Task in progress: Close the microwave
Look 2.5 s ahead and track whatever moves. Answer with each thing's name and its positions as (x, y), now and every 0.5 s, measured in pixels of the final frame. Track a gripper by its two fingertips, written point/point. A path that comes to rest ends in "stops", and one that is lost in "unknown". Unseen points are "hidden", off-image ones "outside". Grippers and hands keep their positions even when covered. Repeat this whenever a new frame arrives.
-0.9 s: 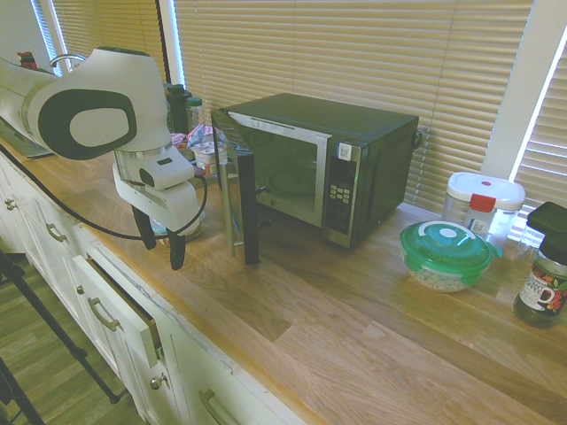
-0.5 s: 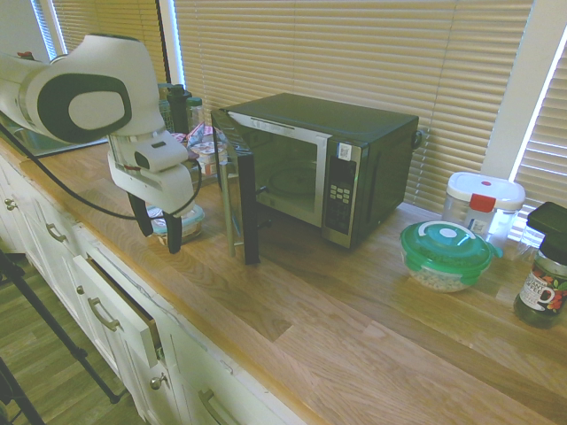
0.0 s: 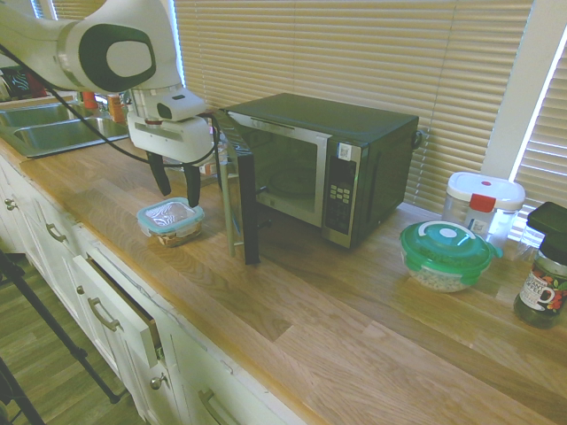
black microwave door: (232, 182) (244, 181) (261, 176) (266, 172) stops
robot gripper: (167, 195)/(193, 206) (211, 174)/(238, 186) (244, 166)/(271, 178) (258, 157)/(287, 168) (254, 158)/(283, 168) (242, 170)/(272, 182)

